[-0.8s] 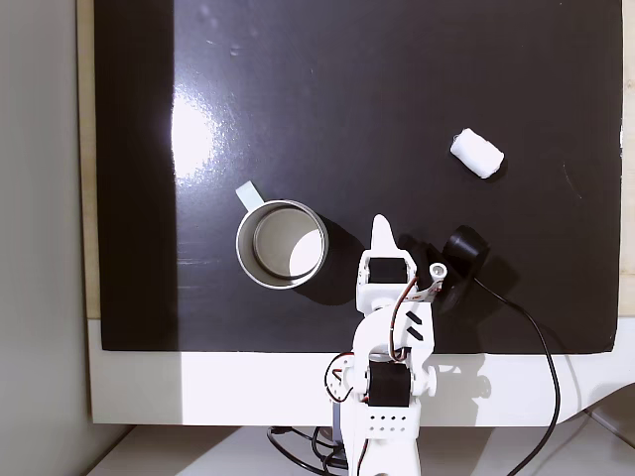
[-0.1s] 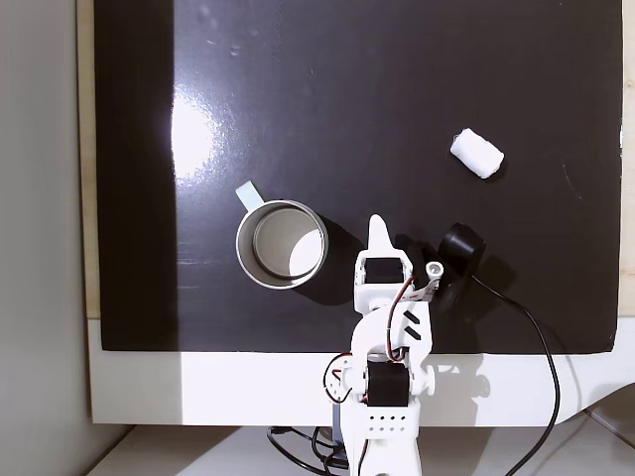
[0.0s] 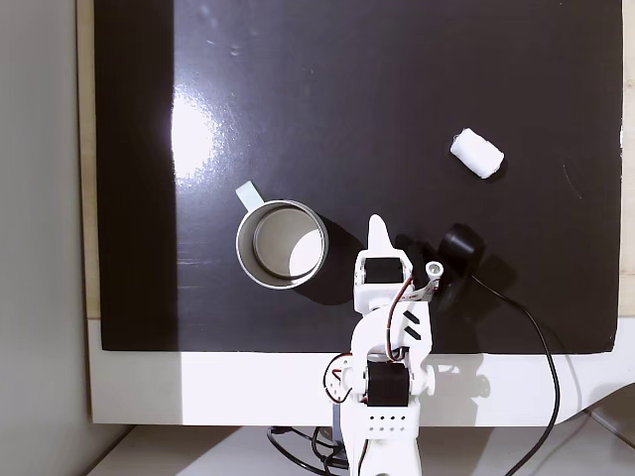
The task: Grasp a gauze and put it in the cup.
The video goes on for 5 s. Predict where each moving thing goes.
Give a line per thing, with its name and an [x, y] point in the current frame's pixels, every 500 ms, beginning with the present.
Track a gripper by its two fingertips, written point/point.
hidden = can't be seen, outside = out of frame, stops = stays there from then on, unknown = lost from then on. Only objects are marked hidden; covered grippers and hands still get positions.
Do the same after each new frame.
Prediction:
white gauze roll: [477, 154] [477, 154] [477, 154] [477, 154] [477, 154] [477, 154] hidden [472, 163] [466, 156] [456, 145] [449, 139]
gripper: [381, 217]/[381, 217] [404, 212]/[404, 212] [454, 199]/[454, 199] [490, 192]/[490, 192] [498, 165]/[527, 135] [483, 164]/[518, 120] [452, 161]/[481, 116] [461, 170]/[483, 139] [474, 176]/[479, 170] [493, 140]/[500, 132] [384, 159]/[386, 148]

